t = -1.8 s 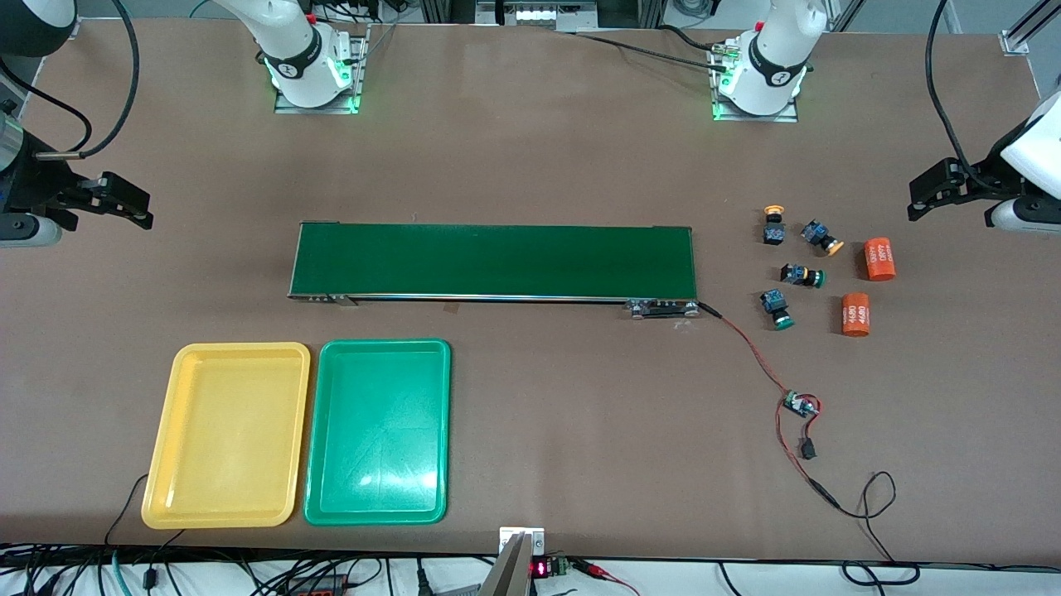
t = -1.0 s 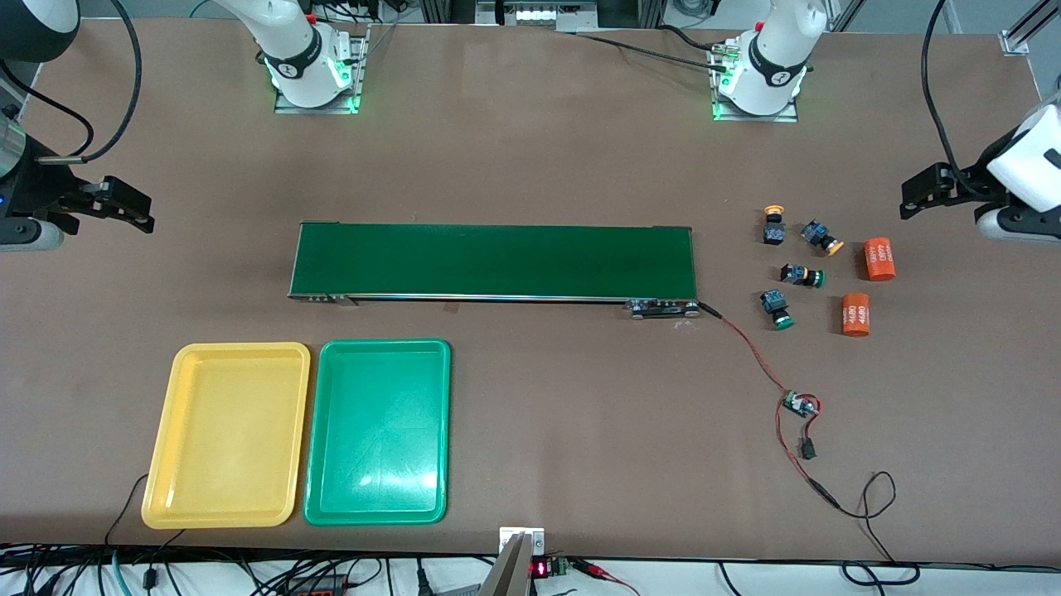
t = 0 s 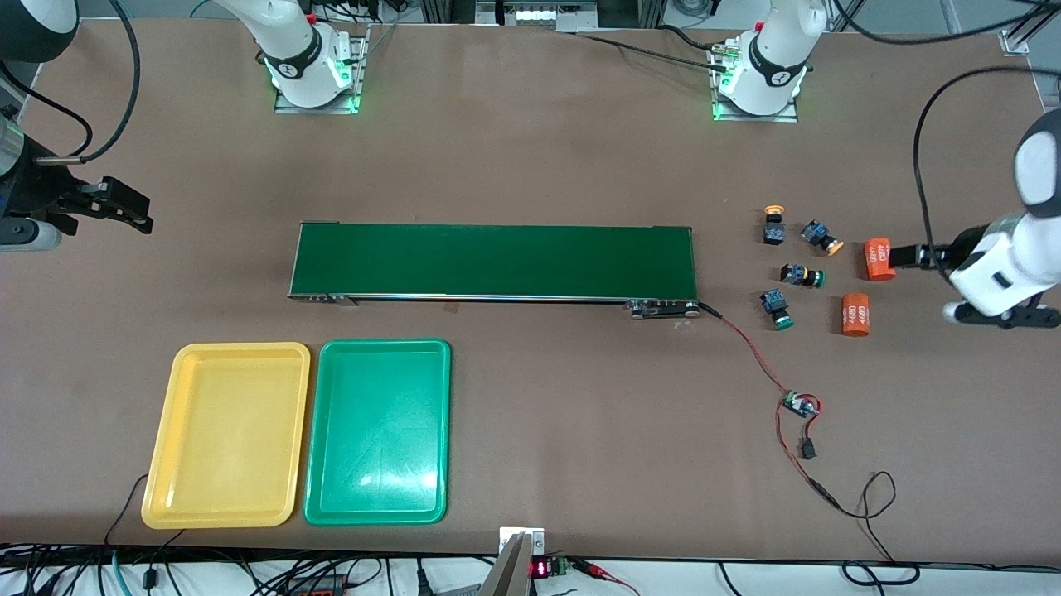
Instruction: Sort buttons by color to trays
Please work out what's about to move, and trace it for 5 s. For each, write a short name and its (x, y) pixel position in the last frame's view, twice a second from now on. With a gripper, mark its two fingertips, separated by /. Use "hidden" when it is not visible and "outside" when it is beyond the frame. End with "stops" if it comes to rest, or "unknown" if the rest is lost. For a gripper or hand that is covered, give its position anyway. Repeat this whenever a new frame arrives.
orange cylinder: (855, 315) (855, 315) (855, 315) (855, 315) (860, 307) (810, 283) hidden hidden hidden hidden (644, 260)
robot's left gripper: (891, 264)/(949, 266) (874, 305)/(925, 312) (844, 318)/(890, 325) (844, 321)/(868, 324) (846, 308)/(870, 313) (809, 269)/(831, 283) (720, 251)/(730, 274) (672, 267)/(675, 290) (657, 264)/(658, 287) (664, 250)/(666, 294) (719, 246)/(743, 289)

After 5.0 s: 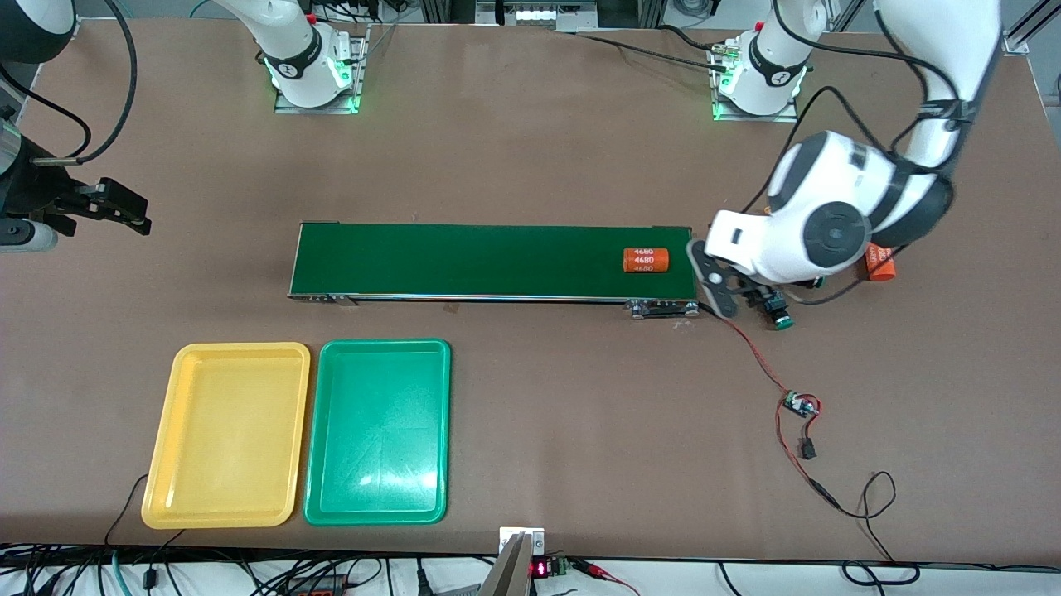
orange cylinder: (645, 260) (635, 260) (626, 260) (616, 260) (606, 260) (596, 260) (587, 260) (578, 260) (569, 260) (560, 259) (551, 258)
green push button: (776, 308) (776, 308) (776, 308) (776, 308) (776, 308) (776, 308) (776, 307) (748, 292) (688, 267) (649, 256) (641, 257)
robot's left gripper: (716, 245)/(738, 289) (759, 269)/(805, 291) (802, 290)/(849, 300) (786, 306)/(832, 306) (758, 314)/(799, 311) (751, 307)/(788, 302) (761, 307)/(778, 304) (744, 284)/(764, 283) (668, 261)/(687, 262) (638, 249)/(659, 250) (642, 257)/(685, 257)

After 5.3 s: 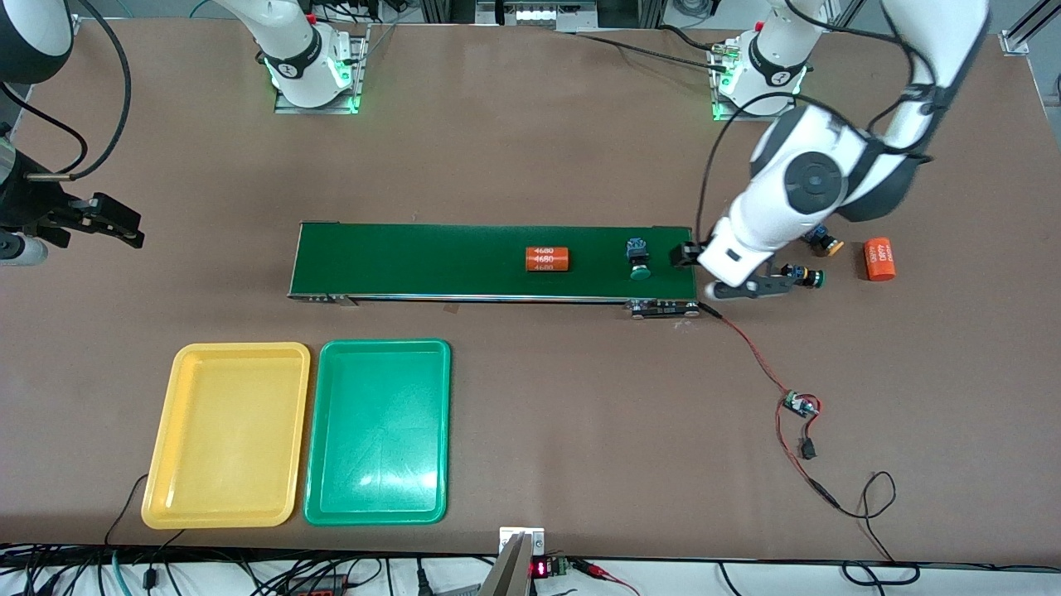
orange cylinder: (547, 258) (538, 258) (529, 258) (520, 258) (513, 258) (503, 258) (493, 258) (485, 258) (476, 258) (468, 258) (459, 258)
green push button: (638, 257) (629, 257) (620, 257) (611, 257) (604, 257) (594, 257) (585, 257) (576, 257) (568, 257) (559, 257) (550, 257)
robot's left gripper: (683, 267)/(730, 262) (762, 288)/(807, 277) (793, 289)/(836, 274) (818, 290)/(867, 284) (822, 303)/(870, 297) (819, 306)/(862, 287) (794, 314)/(828, 288) (791, 298)/(818, 272) (781, 284)/(805, 260) (782, 279)/(798, 263) (789, 283)/(798, 272)

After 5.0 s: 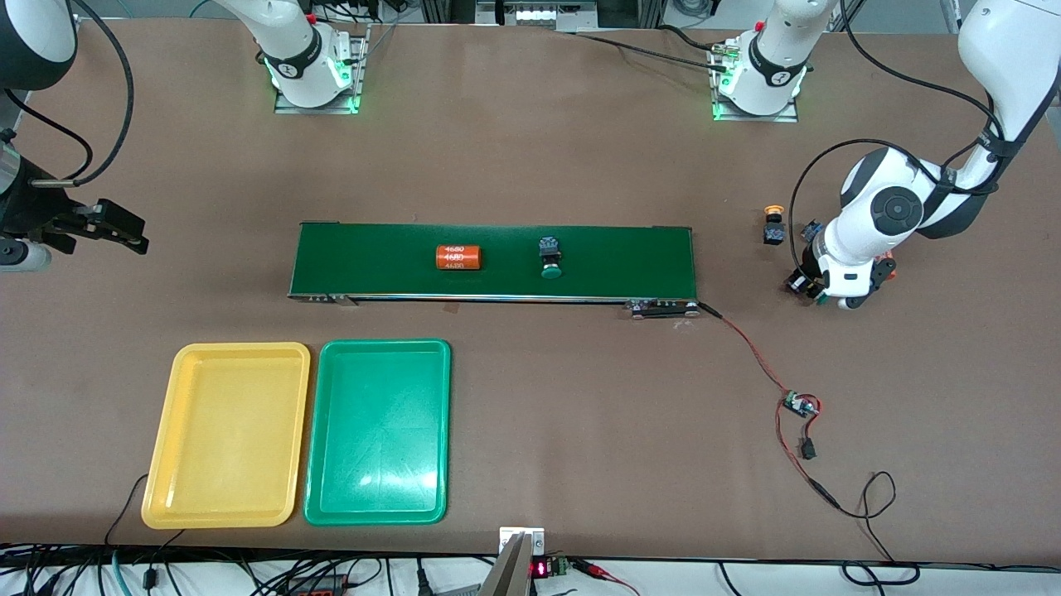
orange cylinder: (458, 258) (449, 257) (440, 257) (431, 257) (423, 257) (415, 257) (409, 257) hidden hidden (380, 257) (371, 257)
green push button: (549, 257) (541, 257) (532, 257) (524, 257) (515, 257) (506, 257) (497, 257) (488, 257) (480, 257) (471, 257) (466, 257)
green push button: (806, 288) (791, 290) (736, 287) (652, 264) (637, 261) (628, 260) (618, 260) (609, 260) (601, 260) (592, 260) (584, 260)
robot's left gripper: (789, 284)/(799, 274) (776, 286)/(789, 277) (722, 278)/(737, 273) (640, 250)/(656, 249) (623, 249)/(652, 247) (661, 266)/(710, 255) (715, 288)/(769, 280) (794, 306)/(853, 305) (865, 292)/(923, 294) (901, 271)/(950, 275) (876, 251)/(918, 256)
robot's right gripper: (76, 248)/(143, 248) (97, 270)/(159, 270) (103, 285)/(162, 287) (108, 287)/(166, 288) (137, 293)/(195, 293) (227, 301)/(283, 297) (326, 292)/(377, 288) (384, 272)/(434, 272) (422, 256)/(471, 253) (436, 246)/(482, 241) (429, 249)/(474, 245)

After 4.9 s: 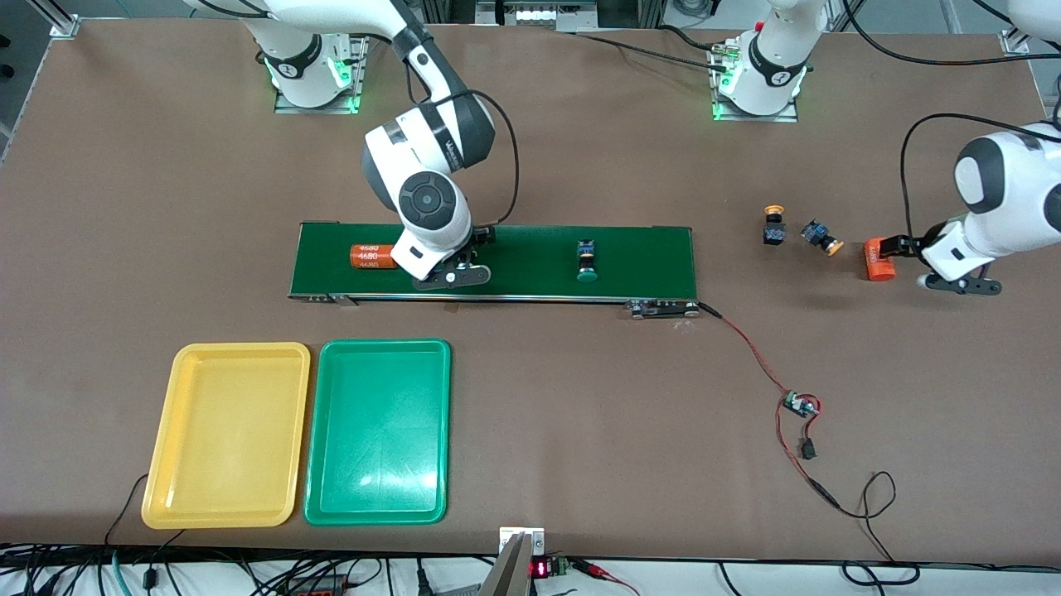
orange cylinder: (373, 257) (364, 256) (358, 255) hidden hidden hidden hidden hidden hidden (280, 263) (274, 268)
green push button: (466, 257) hidden hidden hidden hidden hidden (356, 394) stops
green push button: (585, 260) (578, 260) (568, 260) (561, 260) (551, 260) (542, 260) (534, 260) (524, 260) (515, 260) (505, 260) (494, 260)
orange cylinder: (880, 258) (880, 259) (873, 264) (844, 271) (757, 266) (682, 254) (672, 255) (647, 254) (617, 255) (603, 258) (591, 258)
robot's left gripper: (882, 255)/(925, 259) (866, 252)/(902, 259) (875, 261)/(897, 264) (862, 265)/(887, 268) (745, 259)/(770, 262) (669, 240)/(693, 245) (672, 240)/(690, 258) (646, 239)/(652, 262) (621, 241)/(623, 266) (663, 244)/(672, 287) (744, 245)/(785, 277)
robot's right gripper: (430, 246)/(476, 242) (427, 253)/(470, 250) (435, 254)/(460, 252) (408, 282)/(429, 283) (372, 321)/(394, 323) (356, 374)/(378, 375) (343, 394)/(364, 395) (322, 399)/(368, 399) (323, 380)/(372, 379) (347, 322)/(397, 326) (391, 271)/(441, 275)

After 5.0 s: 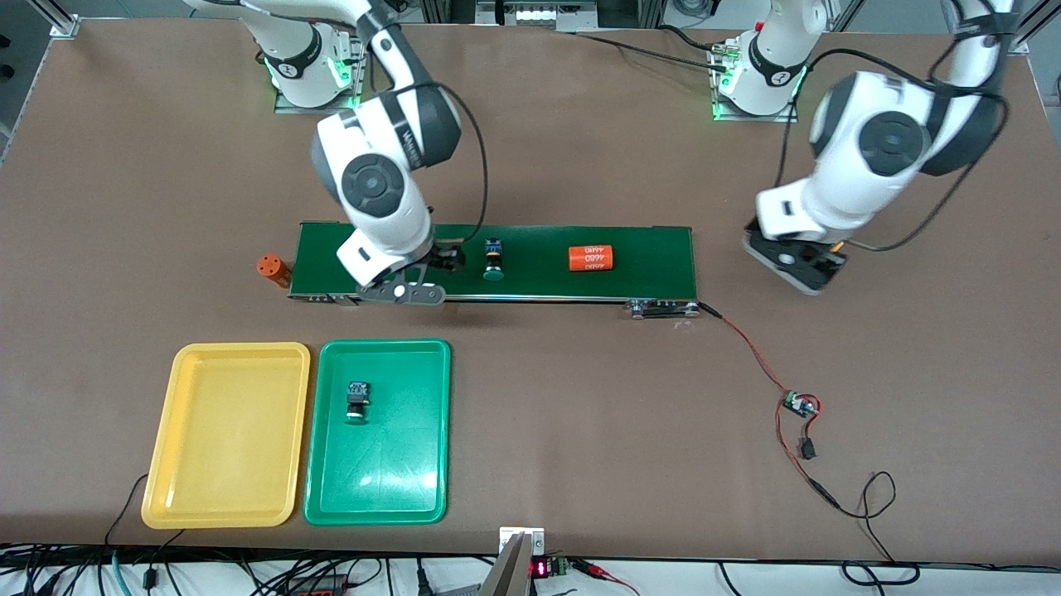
green push button: (492, 260) hidden hidden hidden hidden hidden hidden (388, 384) (390, 395) (391, 401) (391, 404)
orange cylinder: (590, 258) (580, 258) (570, 258) (561, 258) (551, 258) (542, 257) (533, 257) (523, 257) (513, 257) (504, 257) (496, 257)
yellow push button: hidden hidden hidden (774, 223) (774, 228) (773, 232) (773, 236) (729, 244) (654, 255) (623, 260) (617, 262)
robot's left gripper: (755, 247)/(797, 277) (822, 236)/(870, 252) (782, 232)/(823, 243) (765, 231)/(804, 239) (758, 229)/(795, 237) (765, 232)/(782, 236) (764, 247)/(783, 251) (723, 260)/(743, 258) (633, 266)/(652, 269) (617, 266)/(651, 273) (722, 273)/(769, 269)
robot's right gripper: (396, 267)/(445, 271) (439, 241)/(486, 247) (447, 251)/(492, 256) (457, 261)/(478, 264) (451, 274)/(467, 276) (413, 321)/(431, 323) (380, 366)/(398, 367) (375, 393)/(392, 393) (381, 408)/(398, 408) (377, 407)/(418, 409) (361, 385)/(410, 388)

